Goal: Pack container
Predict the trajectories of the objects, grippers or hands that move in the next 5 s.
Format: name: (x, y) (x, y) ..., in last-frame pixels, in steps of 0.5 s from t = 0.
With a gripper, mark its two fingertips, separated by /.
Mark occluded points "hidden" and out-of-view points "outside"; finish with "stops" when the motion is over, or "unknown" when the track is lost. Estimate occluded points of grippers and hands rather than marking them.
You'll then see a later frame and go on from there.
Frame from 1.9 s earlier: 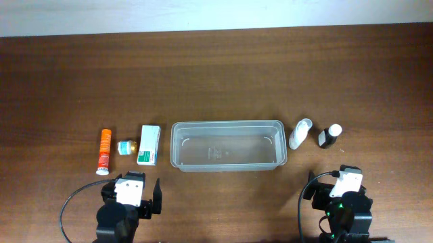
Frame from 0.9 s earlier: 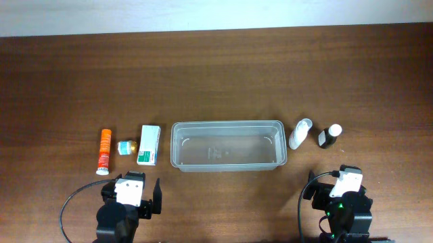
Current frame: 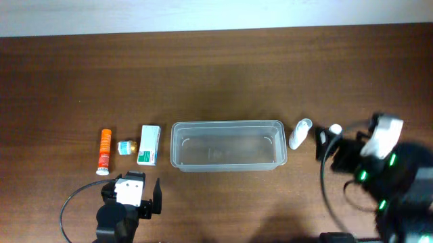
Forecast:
white plastic bottle: (300, 134) (300, 134) (300, 134) (304, 137) (298, 130) (286, 128) (276, 136) (273, 139) stops
robot's right gripper: (318, 126)/(353, 132) (301, 110)/(330, 120) (290, 120)/(311, 124) (297, 125)/(303, 127) (318, 115)/(323, 116) (271, 128)/(275, 127) (264, 133)/(268, 133) (266, 133)/(279, 133) (308, 111)/(340, 120) (327, 124)/(352, 135) (327, 128)/(337, 133)

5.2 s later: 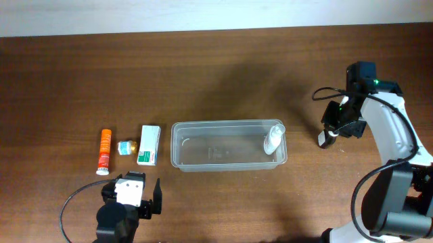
dark bottle with white cap: (329, 136) (336, 122) (280, 122) (260, 136) (257, 146) (248, 152) stops
robot's right gripper: (329, 129)/(334, 132) (339, 112)/(344, 114) (283, 114)/(288, 114) (255, 123)/(260, 124) (255, 136)/(260, 137) (243, 145)/(247, 145) (249, 144)/(254, 144) (244, 142)/(261, 143) (280, 124)/(295, 127) (275, 124)/(291, 125) (273, 127)/(284, 128)

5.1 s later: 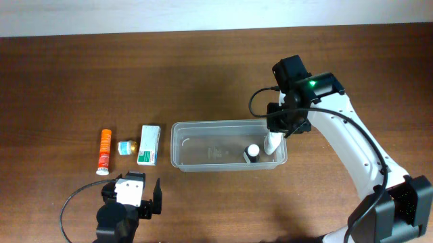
white plastic bottle: (274, 139) (274, 141) (280, 150) (274, 151) stops
robot's left gripper: (123, 176)/(158, 180) (123, 176)/(158, 180) (123, 176)/(158, 180) (123, 176)/(158, 180) (123, 176)/(158, 180) (123, 176)/(158, 180) (123, 175)/(157, 179) (127, 161)/(162, 168) (68, 151)/(113, 141) (52, 134)/(87, 119) (84, 150)/(111, 142)
robot's right gripper: (273, 127)/(284, 128) (274, 131)/(278, 131) (282, 142)/(285, 143) (273, 143)/(277, 143) (271, 144)/(279, 145) (267, 123)/(293, 125) (334, 100)/(366, 121) (352, 100)/(380, 125) stops

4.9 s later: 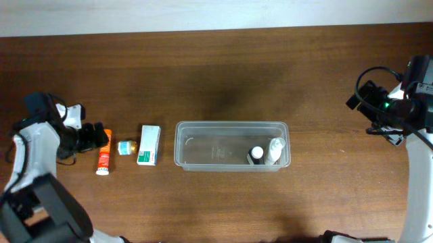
orange tube: (104, 152) (104, 152) (103, 151) (115, 105) (203, 104) (232, 116) (242, 127) (252, 138) stops
clear plastic container: (233, 146) (233, 146) (233, 146) (233, 146) (233, 146) (233, 144) (232, 142) (232, 139) stops
robot's left gripper: (81, 148)/(108, 139) (93, 147)/(120, 146) (104, 148)/(108, 148) (100, 108)/(107, 108) (217, 95)/(220, 102) (246, 117)/(247, 124) (256, 132)/(256, 139) (259, 126)/(260, 142) (237, 103)/(245, 119) (125, 101)/(147, 103) (110, 107)/(132, 103)

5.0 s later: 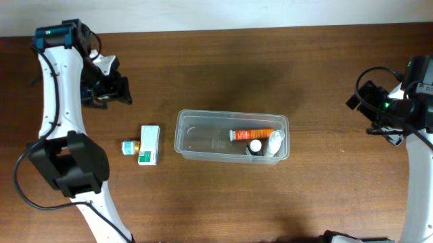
robot's left gripper: (110, 107)/(132, 103) (120, 133)/(134, 130) (119, 139)/(134, 136) (126, 147)/(143, 145) (120, 140)/(137, 138) (115, 144)/(139, 145) (117, 150)/(139, 154) (117, 147)/(139, 153) (123, 154)/(142, 159) (126, 151)/(140, 155) (120, 135)/(136, 137)

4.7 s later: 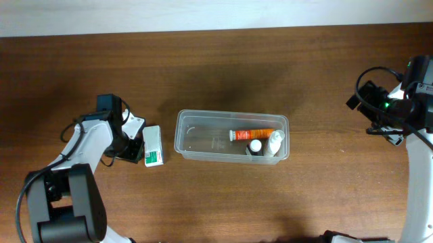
white and green box: (153, 146) hidden hidden (153, 146) (153, 146) (153, 146) (153, 146) (153, 146) (153, 146) (149, 144) (173, 116)
robot's left gripper: (126, 153)/(140, 156) (140, 115)/(157, 116) (221, 127)/(238, 130) (225, 142)/(241, 144) (230, 143)/(245, 145) (221, 138)/(242, 138) (167, 105)/(205, 109) (131, 147)/(161, 138) (141, 149)/(163, 144) (148, 146)/(155, 145) (159, 104)/(167, 107)

